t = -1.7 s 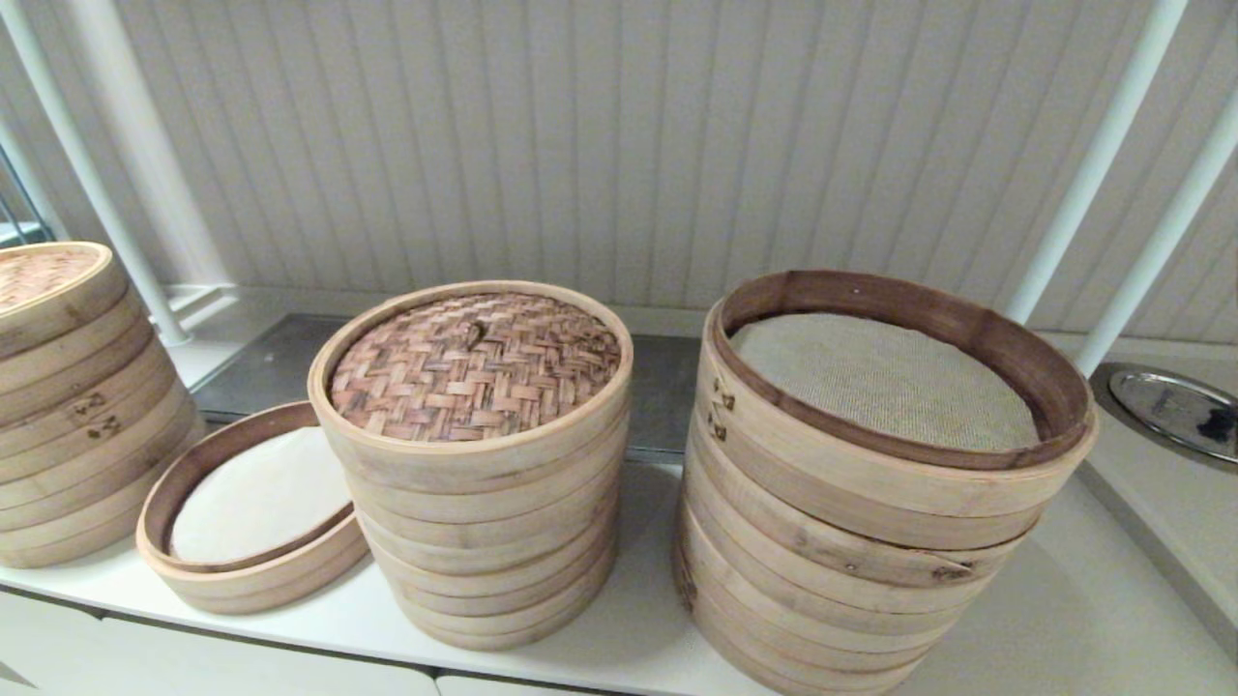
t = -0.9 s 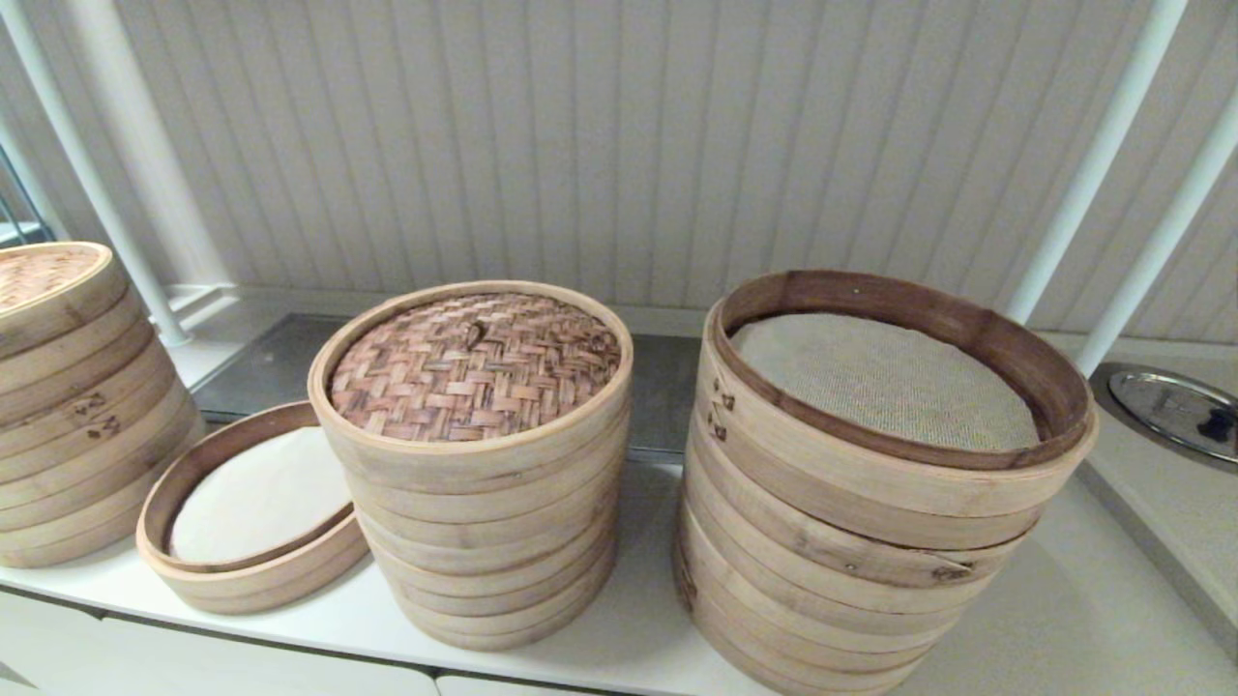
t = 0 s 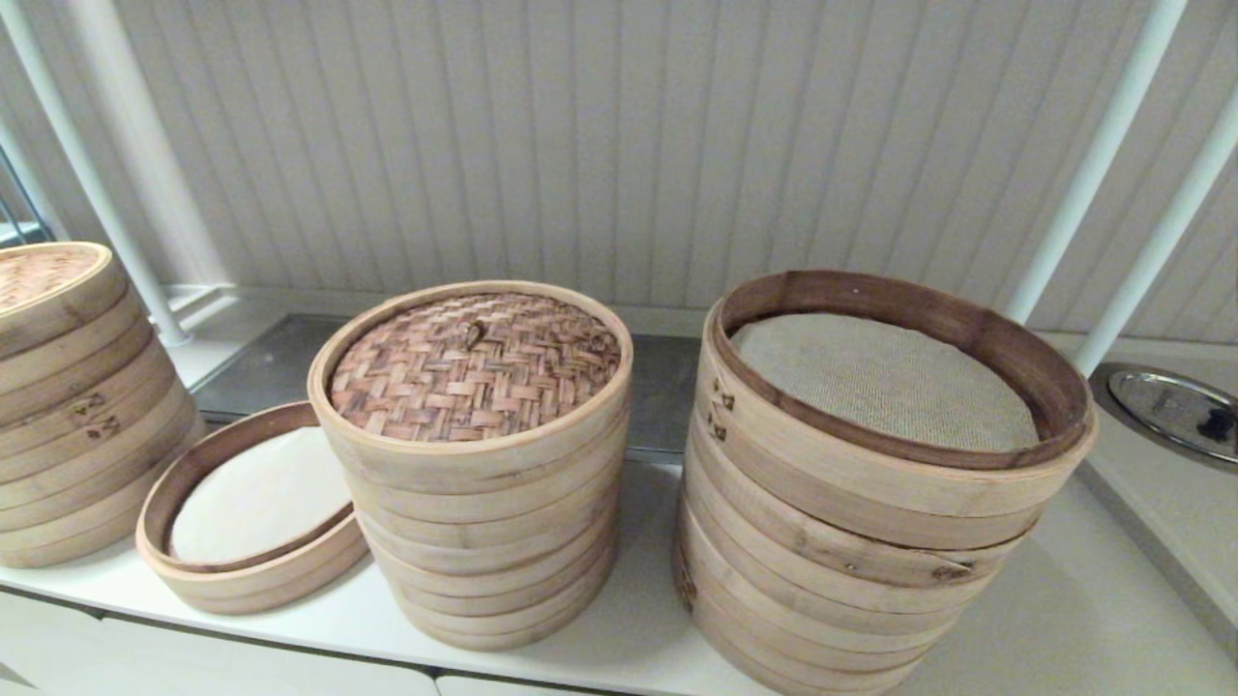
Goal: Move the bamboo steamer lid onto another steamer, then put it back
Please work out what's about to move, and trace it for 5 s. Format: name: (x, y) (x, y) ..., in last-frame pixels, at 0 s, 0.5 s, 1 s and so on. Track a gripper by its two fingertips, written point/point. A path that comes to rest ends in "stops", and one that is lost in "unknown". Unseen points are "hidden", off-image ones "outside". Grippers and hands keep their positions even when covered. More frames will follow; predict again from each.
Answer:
robot's left gripper: outside outside outside (246, 262)/(248, 262) (365, 282)/(388, 284) (409, 303)/(477, 313) (432, 304)/(518, 322) (428, 306)/(522, 328) (427, 306)/(525, 330) (424, 306)/(523, 328) (433, 311)/(525, 330)

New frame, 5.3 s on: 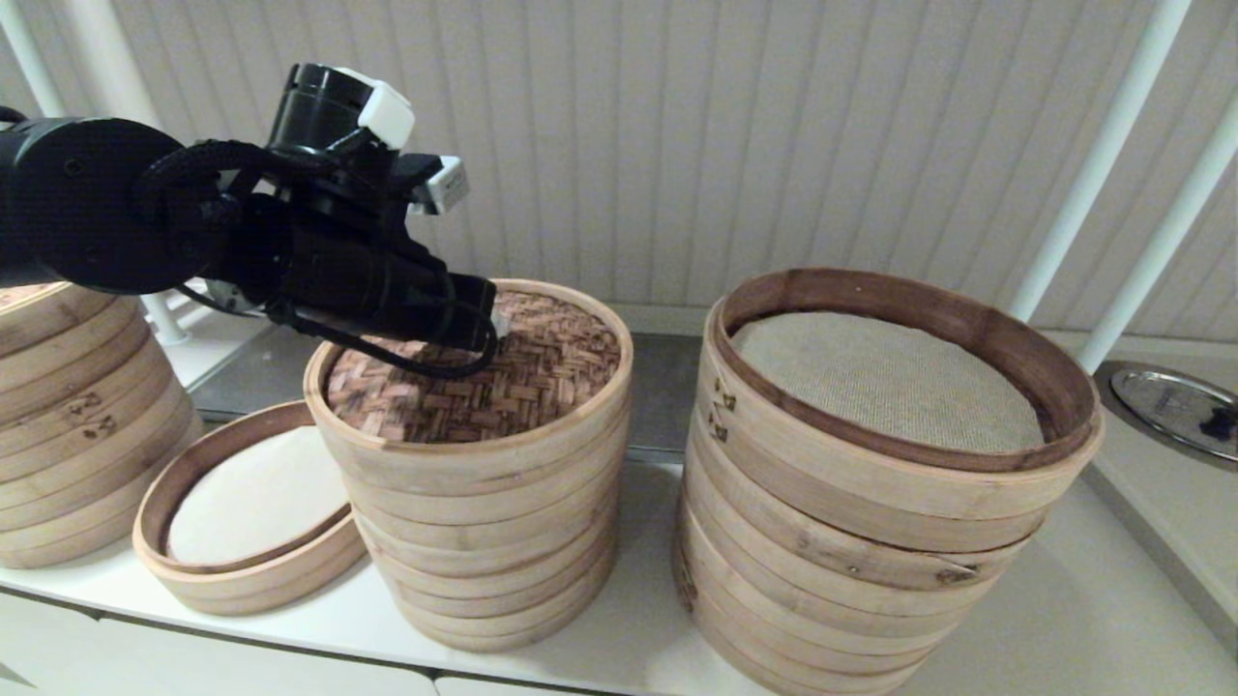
woven bamboo steamer lid: (472, 381) (470, 378) (465, 372) (459, 368) (452, 367) (462, 361) (466, 344) (448, 328) (367, 308) (281, 333) (195, 365)
robot's left gripper: (455, 315)/(505, 325) (476, 319)/(480, 320) (472, 303)/(476, 304) (464, 295)/(468, 295) (465, 295)/(469, 296) (478, 293)/(482, 293) (480, 269)/(484, 269) (461, 249)/(465, 248) (388, 229)/(392, 228) (301, 243)/(305, 243) (209, 273)/(214, 272)

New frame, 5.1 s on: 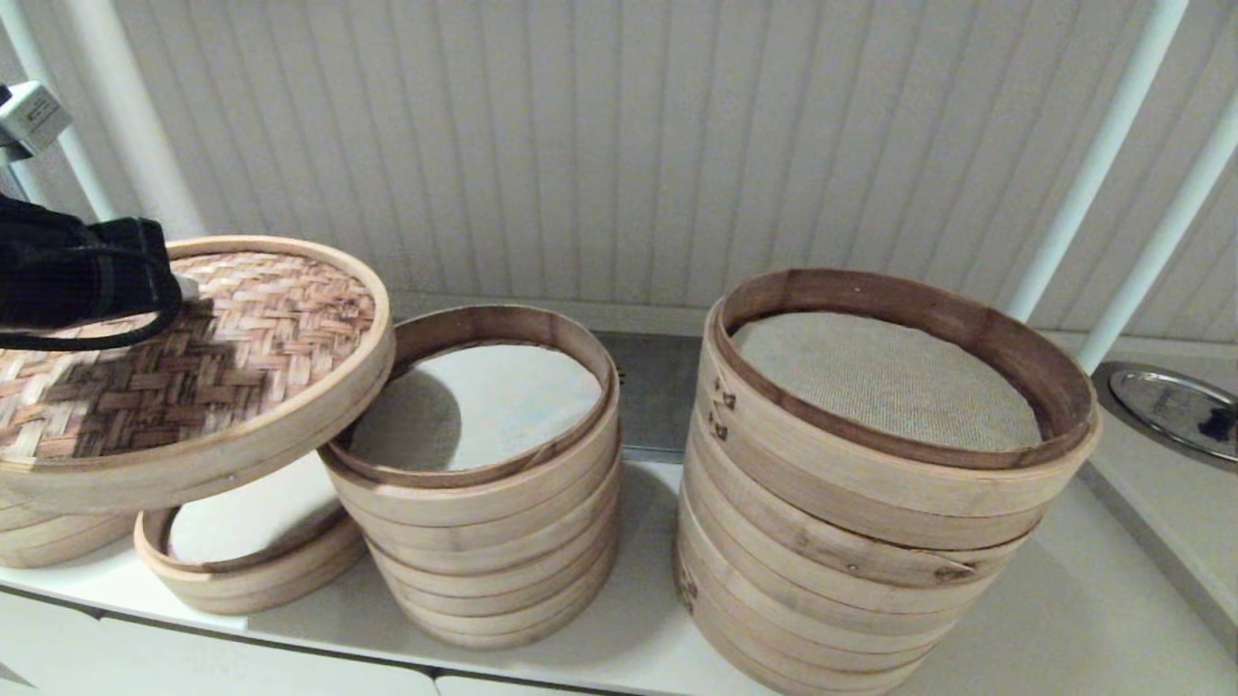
woven bamboo steamer lid: (172, 373) (140, 384) (108, 396) (100, 412) (108, 432) (121, 444) (173, 453) (232, 462) (244, 463) (241, 463) (225, 461)
robot's left gripper: (188, 286)/(193, 285) (122, 303)/(127, 302) (64, 310)/(69, 308) (48, 333)/(53, 330) (85, 363)/(90, 361) (110, 370)/(115, 368) (183, 395)/(187, 394) (231, 408)/(234, 407) (241, 412)/(245, 411) (239, 412)/(242, 411) (226, 400)/(229, 399)

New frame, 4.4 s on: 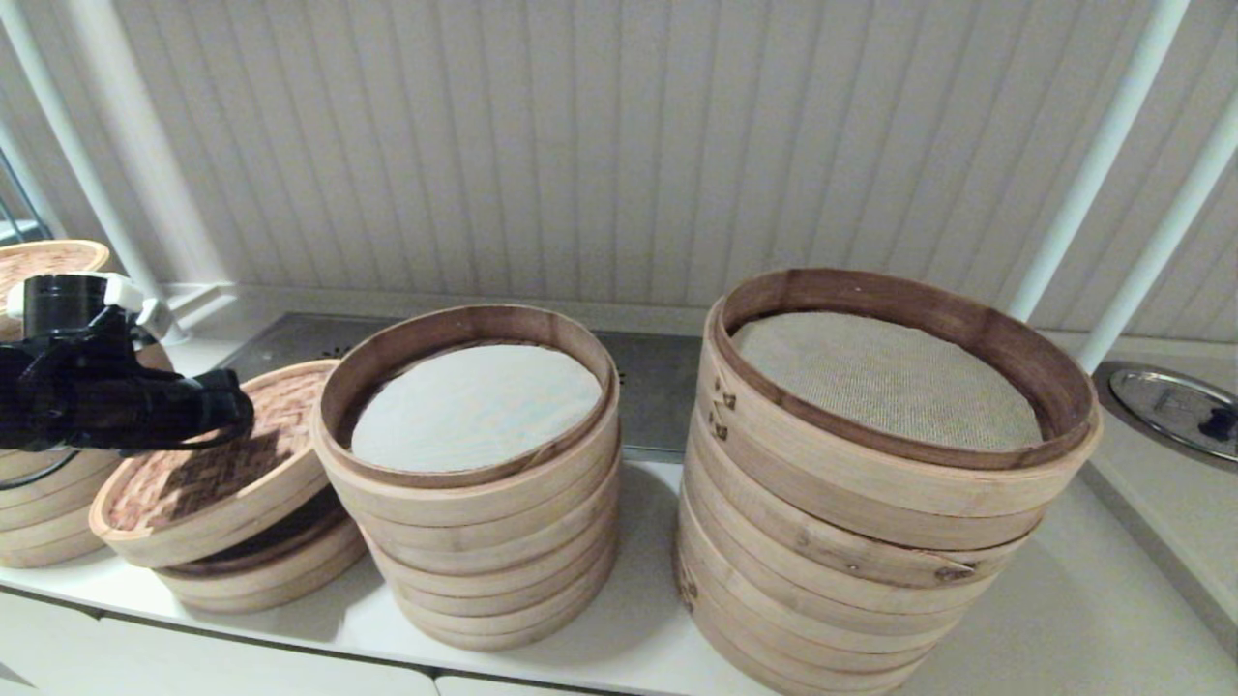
woven bamboo steamer lid: (244, 464) (228, 461) (213, 458) (227, 466) (238, 472) (248, 476) stops
robot's left gripper: (240, 412)/(243, 411) (227, 402)/(231, 400) (224, 405)/(228, 404) (233, 409)/(236, 407) (242, 426)/(246, 425) (251, 428)/(255, 427) (255, 421)/(258, 420) (258, 433)/(262, 432) (245, 439)/(275, 429) (204, 407)/(274, 385) (153, 388)/(250, 361)

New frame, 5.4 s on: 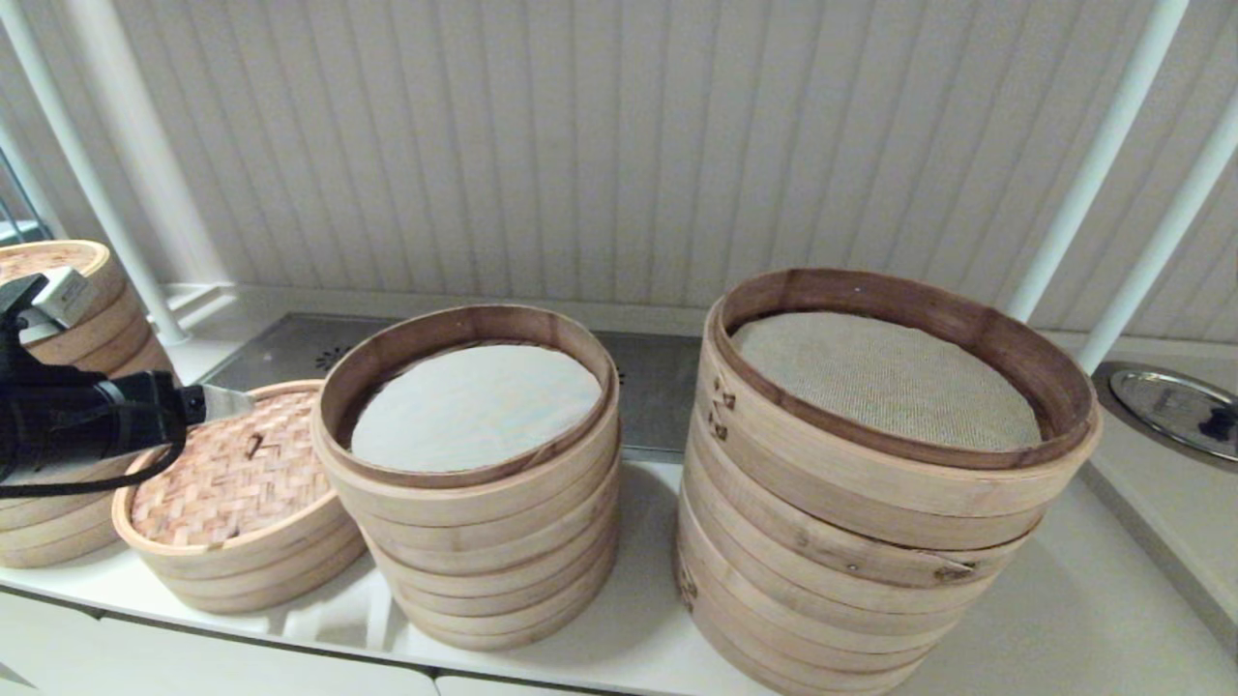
robot's left gripper: (141, 427)/(252, 401) (116, 469)/(186, 453) (106, 480)/(109, 480) (6, 603)/(9, 603) outside outside outside outside stops

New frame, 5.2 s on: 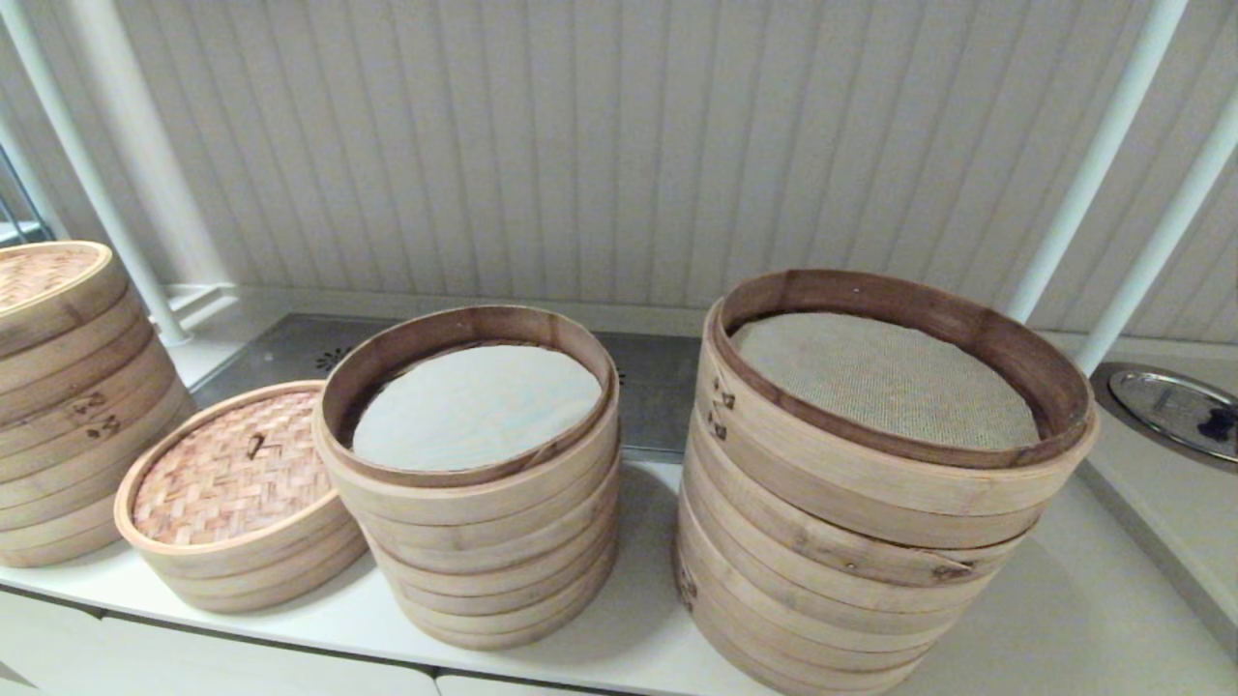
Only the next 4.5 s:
robot's left gripper: outside outside outside outside outside (74, 510)/(77, 509) (145, 455)/(148, 454) (174, 453)/(213, 440) (190, 457)/(266, 431) (200, 465)/(287, 435)

